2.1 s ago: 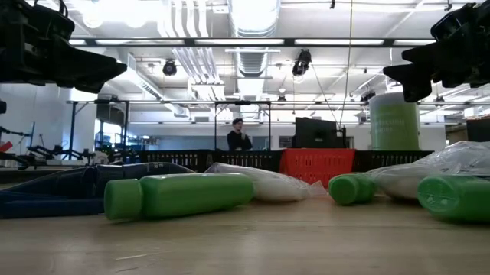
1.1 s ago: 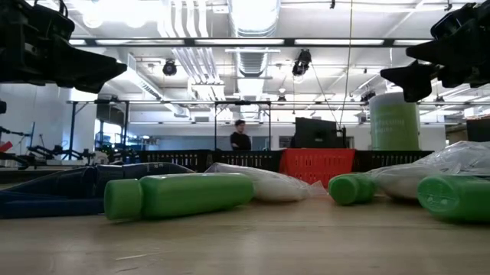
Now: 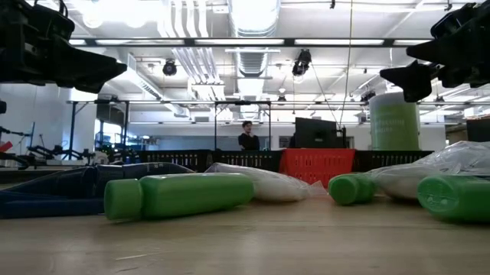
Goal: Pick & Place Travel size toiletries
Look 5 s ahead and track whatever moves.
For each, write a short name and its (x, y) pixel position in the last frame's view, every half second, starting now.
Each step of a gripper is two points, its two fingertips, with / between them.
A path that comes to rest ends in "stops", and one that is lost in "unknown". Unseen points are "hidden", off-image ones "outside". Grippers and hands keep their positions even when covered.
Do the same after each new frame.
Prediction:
robot's right gripper: (405, 55)/(381, 75) (403, 56)/(382, 74) (400, 41)/(384, 67) (396, 38)/(388, 68) (399, 53)/(404, 85) (443, 62)/(484, 91) outside outside outside outside outside

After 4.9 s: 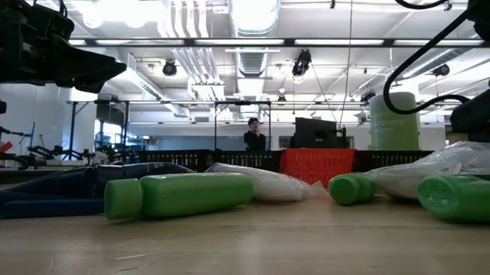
blue razor: hidden hidden (409, 99) (357, 118) (310, 139) hidden hidden hidden hidden hidden hidden
robot's left gripper: (124, 73)/(113, 68) (124, 73)/(113, 68) (124, 73)/(113, 68) (124, 73)/(113, 68) (124, 73)/(113, 68) (124, 73)/(113, 68) (124, 73)/(113, 68) (124, 73)/(113, 68) (124, 73)/(113, 68) (124, 73)/(113, 68) (123, 73)/(115, 56)
robot's right gripper: outside outside (399, 103)/(403, 105) (362, 129)/(365, 130) (314, 150)/(317, 151) (298, 153)/(308, 158) (351, 122)/(368, 129) outside outside outside (400, 68)/(458, 106)

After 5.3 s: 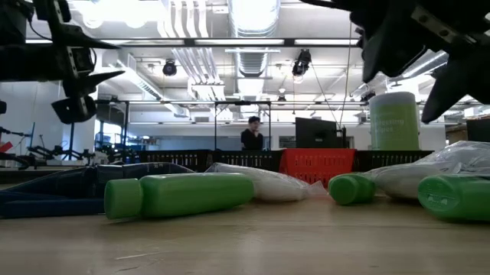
clear bag labelled Vanity Pack: hidden hidden hidden hidden hidden hidden hidden (470, 73) (384, 5) (325, 1) (299, 0)
robot's left gripper: (124, 79)/(121, 57) (128, 86)/(127, 66) (128, 90)/(127, 69) (129, 90)/(129, 71) (131, 86)/(130, 67) (131, 87)/(131, 69) (131, 88)/(131, 69) (132, 86)/(131, 67) (128, 50)/(122, 27) (172, 23)/(165, 3) (242, 7)/outside
robot's right gripper: (369, 83)/(424, 121) (297, 127)/(363, 173) (304, 108)/(361, 145) outside outside outside outside outside outside outside outside

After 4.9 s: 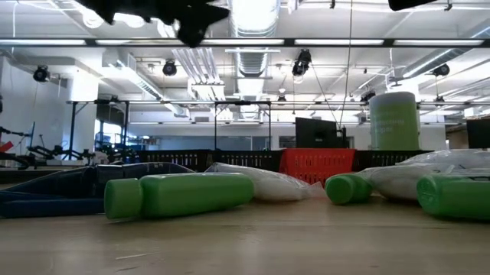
clear bag labelled Vanity Pack: (297, 0) (309, 2) (318, 3) (320, 8) (321, 18) (321, 28) (317, 43) (307, 65) (307, 75) (312, 76) (318, 78)
robot's left gripper: (231, 14)/outside outside outside outside outside (292, 30)/(292, 29) (281, 52)/(281, 52) (281, 55)/(280, 55) (282, 55)/(282, 54) (281, 55)/(280, 55) (284, 43)/(280, 39)
robot's right gripper: outside outside outside outside outside outside/(398, 7) (357, 10)/(364, 35) (301, 29)/(309, 46) (290, 34)/(297, 50) (292, 40)/(294, 45) (312, 53)/(312, 53)

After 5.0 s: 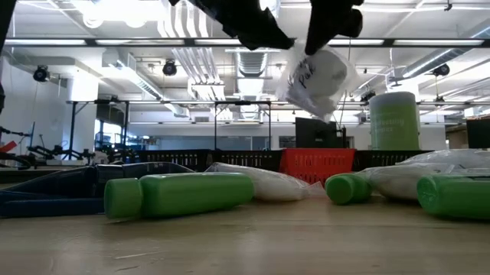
clear bag labelled Vanity Pack: (318, 78) (332, 99) (347, 120) (354, 143) (345, 144) (347, 154) stops
robot's left gripper: (284, 43)/(280, 39) (256, 28)/(249, 19) (251, 42)/(246, 32) (248, 55)/(248, 50) (245, 61)/(247, 56) (245, 63)/(248, 59) (245, 63)/(248, 59) (239, 77)/(241, 74) (238, 80)/(240, 78) (221, 103)/(220, 103) (207, 122)/(204, 123)
robot's right gripper: (312, 53)/(312, 53) (361, 61)/(361, 61) (357, 102)/(357, 102) (355, 130)/(355, 130) (351, 135)/(351, 135) (364, 146)/(364, 146) (376, 129)/(375, 129) (417, 101)/(415, 114) (464, 101)/outside (430, 119)/(478, 127) (402, 133)/(450, 139)

